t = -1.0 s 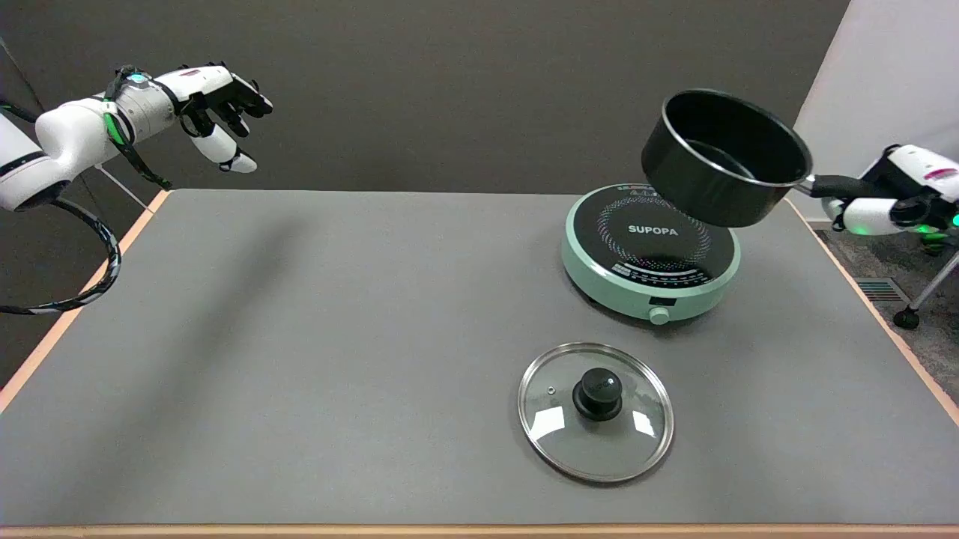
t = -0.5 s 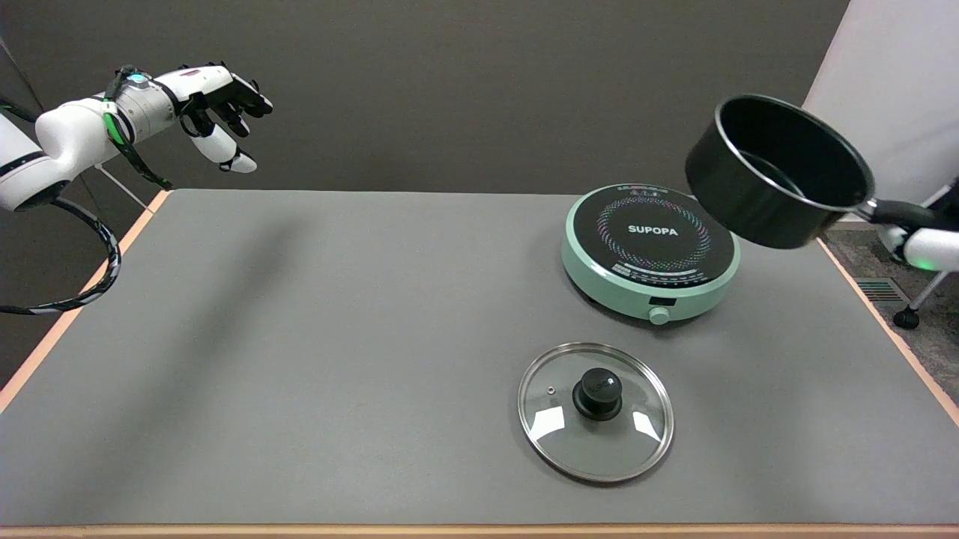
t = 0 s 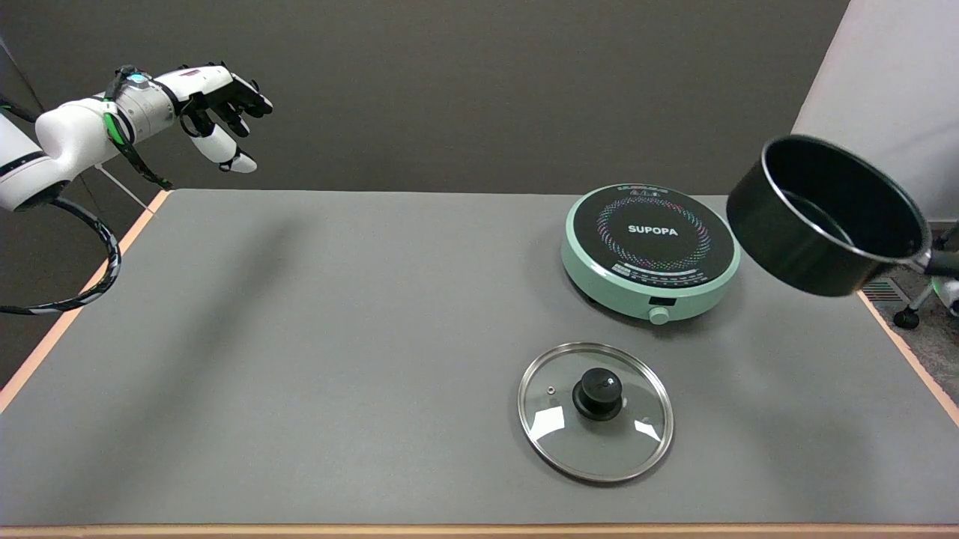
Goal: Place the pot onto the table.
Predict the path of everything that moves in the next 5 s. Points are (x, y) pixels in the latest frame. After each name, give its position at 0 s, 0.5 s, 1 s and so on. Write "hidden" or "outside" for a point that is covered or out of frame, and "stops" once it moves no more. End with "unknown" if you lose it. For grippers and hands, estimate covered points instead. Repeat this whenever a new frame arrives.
black saucepan: (832, 217) (850, 274) (869, 317) (856, 352) (841, 382) stops

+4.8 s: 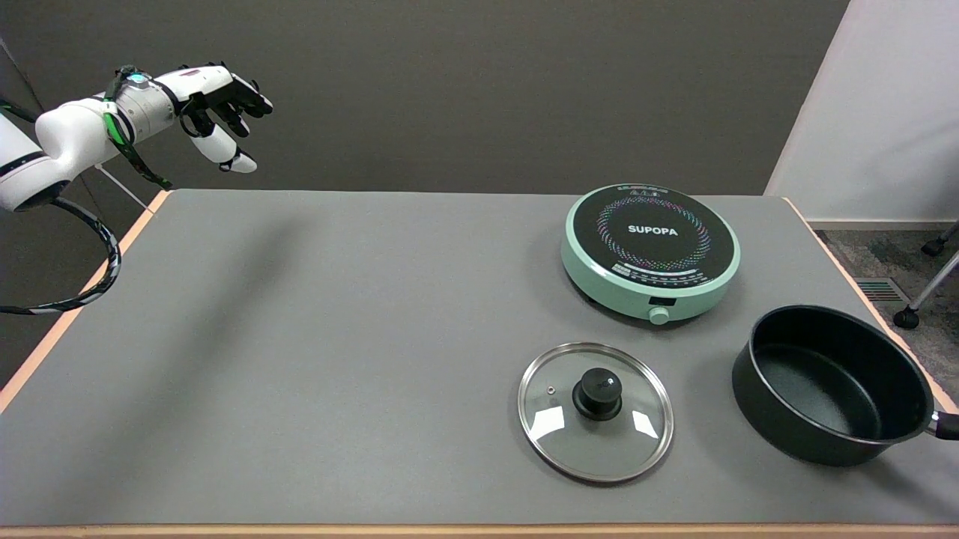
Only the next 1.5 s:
robot's hand: outside outside (869, 128) (818, 118)

